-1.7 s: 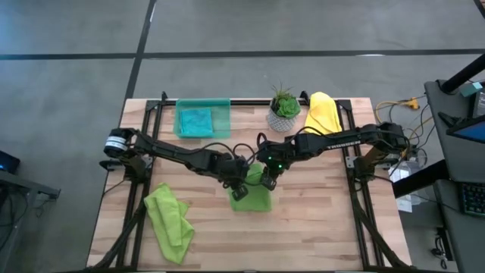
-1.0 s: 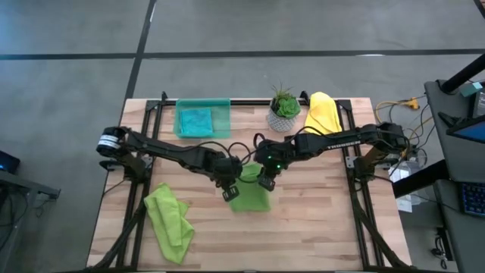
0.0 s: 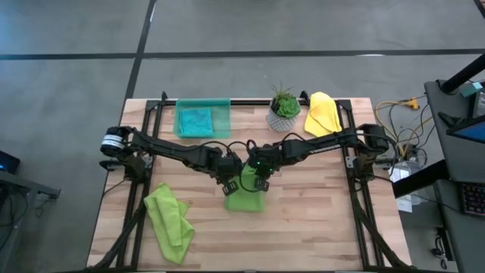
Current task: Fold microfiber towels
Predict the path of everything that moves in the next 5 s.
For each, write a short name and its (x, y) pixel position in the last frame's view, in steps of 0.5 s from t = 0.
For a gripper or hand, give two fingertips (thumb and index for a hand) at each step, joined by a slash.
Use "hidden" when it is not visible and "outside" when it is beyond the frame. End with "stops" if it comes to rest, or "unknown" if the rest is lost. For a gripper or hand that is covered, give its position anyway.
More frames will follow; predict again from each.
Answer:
green microfiber towel: (244, 190) (244, 185) (243, 183) (243, 183) (243, 183) (245, 185) (245, 186) (239, 190) (232, 194) (229, 196) (227, 197)
robot's left gripper: (230, 174)/(230, 174) (229, 166)/(229, 166) (225, 157)/(228, 163) (229, 184)/(231, 188) (222, 208)/(223, 210) (217, 218)/(217, 219) (216, 217)/(217, 217) (229, 203)/(229, 209) (234, 197)/(234, 211) (232, 197)/(233, 207) (231, 200)/(231, 200)
robot's right gripper: (257, 173)/(257, 173) (256, 166)/(256, 166) (258, 162)/(260, 157) (256, 190)/(257, 186) (256, 208)/(254, 199) (257, 209)/(256, 198) (256, 201)/(256, 200) (247, 201)/(247, 201) (241, 198)/(241, 198) stops

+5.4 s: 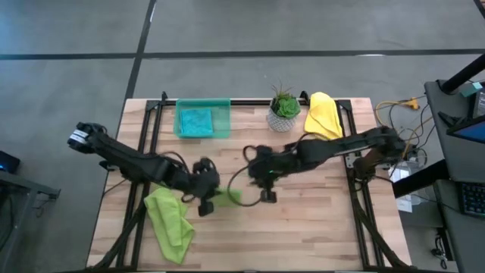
green microfiber towel: (225, 198) (207, 152) (202, 119) (197, 85) (197, 92) (198, 103) (201, 113) (200, 121) (198, 124) stops
human hand on the left: outside outside outside (142, 242)/(124, 240) (139, 256)/(125, 252) (137, 265)/(127, 260) outside outside outside outside outside
robot's left gripper: (223, 190)/(223, 190) (204, 144)/(204, 144) (198, 107)/(198, 107) (192, 71)/(192, 71) (198, 100)/(198, 100) (198, 113)/(198, 113) (200, 122)/(200, 122) (198, 131)/(198, 131) (195, 131)/(195, 137) (193, 125)/(193, 131) (193, 127)/(193, 127)
robot's right gripper: (251, 183)/(251, 179) (277, 175)/(278, 170) (277, 169)/(277, 165) (272, 155)/(273, 152) (274, 154)/(275, 151) (274, 155)/(275, 152) (274, 158)/(275, 155) stops

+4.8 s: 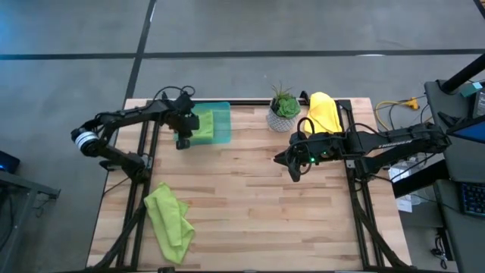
lime green microfiber towel: (170, 222) (170, 222) (170, 222) (170, 222) (170, 222) (170, 222) (170, 222) (170, 222) (171, 223) (189, 209) (242, 142)
robot's left gripper: (191, 135)/(191, 135) (197, 128)/(197, 128) (197, 114)/(197, 114) (190, 129)/(190, 129) (170, 159)/(170, 159) (165, 177)/(165, 177) (163, 180)/(165, 184) (159, 179)/(162, 189) (157, 186)/(158, 187) (193, 182)/(193, 182) (232, 113)/(232, 113)
robot's right gripper: (274, 159)/(275, 157) (274, 159)/(275, 157) (274, 161)/(275, 159) (274, 160)/(275, 158) (271, 152)/(272, 150) (271, 154)/(272, 151) (271, 155)/(272, 152) (271, 154)/(272, 152) (271, 156)/(272, 154) (271, 160)/(271, 157) (263, 155)/(263, 153)

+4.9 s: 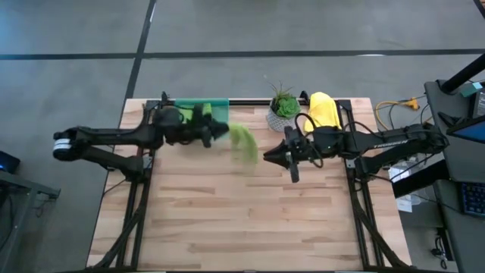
lime green microfiber towel: (242, 143) (238, 139) (259, 127) (250, 128) (254, 133) (252, 138) (255, 129) (255, 122) (254, 121) (254, 120) (256, 134)
robot's left gripper: (235, 124)/(235, 124) (236, 107)/(236, 107) (255, 106)/(255, 106) (252, 104)/(252, 104) (251, 105)/(251, 105) (250, 98)/(250, 98) (257, 98)/(257, 98) (255, 95)/(255, 95) (255, 93)/(255, 93) (255, 93)/(255, 93) (250, 107)/(250, 107)
robot's right gripper: (264, 157)/(264, 155) (260, 149)/(260, 146) (251, 145)/(255, 134) (254, 139)/(261, 130) (251, 147)/(257, 138) (252, 162)/(257, 151) (245, 157)/(250, 146) (250, 141)/(257, 132) (244, 138)/(250, 131) (242, 140)/(244, 137) (271, 143)/(271, 143)

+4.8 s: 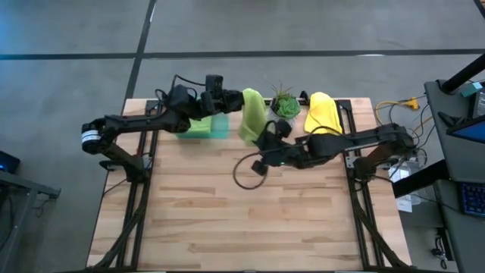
lime green microfiber towel: (253, 118) (261, 158) (266, 184) (263, 168) (265, 188) (264, 185) (279, 151) (293, 172) (293, 182) (292, 185) (292, 186)
robot's left gripper: (251, 92)/(251, 92) (249, 143)/(249, 143) (238, 175)/(238, 175) (229, 153)/(229, 153) (237, 216)/(237, 216) (224, 154)/(224, 154) (217, 157)/(217, 157) (261, 202)/(261, 202) (269, 191)/(267, 203) (271, 180)/(270, 191) (268, 180)/(268, 190)
robot's right gripper: (254, 141)/(254, 141) (291, 155)/(291, 155) (300, 173)/(300, 173) (299, 161)/(299, 161) (300, 209)/(300, 209) (296, 161)/(296, 161) (292, 167)/(292, 167) (285, 188)/(285, 188) (289, 206)/(289, 206) (291, 212)/(291, 212) (291, 213)/(291, 213)

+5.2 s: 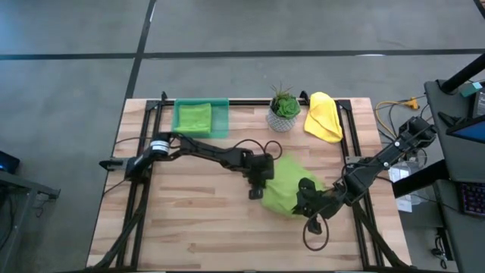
lime green microfiber towel: (292, 187) (290, 187) (289, 188) (285, 189) (274, 189) (266, 191) (263, 192) (261, 187) (254, 167) (251, 139) (256, 187)
robot's left gripper: (265, 183)/(265, 187) (268, 181)/(268, 181) (266, 188)/(265, 193) (266, 189)/(265, 191) (262, 179)/(262, 179) (247, 195)/(247, 195) (244, 201)/(244, 205) (246, 200)/(246, 200) (223, 141)/(223, 141) (217, 132)/(217, 132) (231, 210)/(231, 210)
robot's right gripper: (291, 212)/(291, 212) (291, 210)/(291, 210) (291, 209)/(291, 209) (291, 209)/(291, 209) (290, 206)/(290, 206) (289, 201)/(289, 201) (288, 200)/(288, 200) (289, 200)/(289, 200) (280, 168)/(280, 168) (282, 153)/(282, 153) (288, 205)/(288, 205)

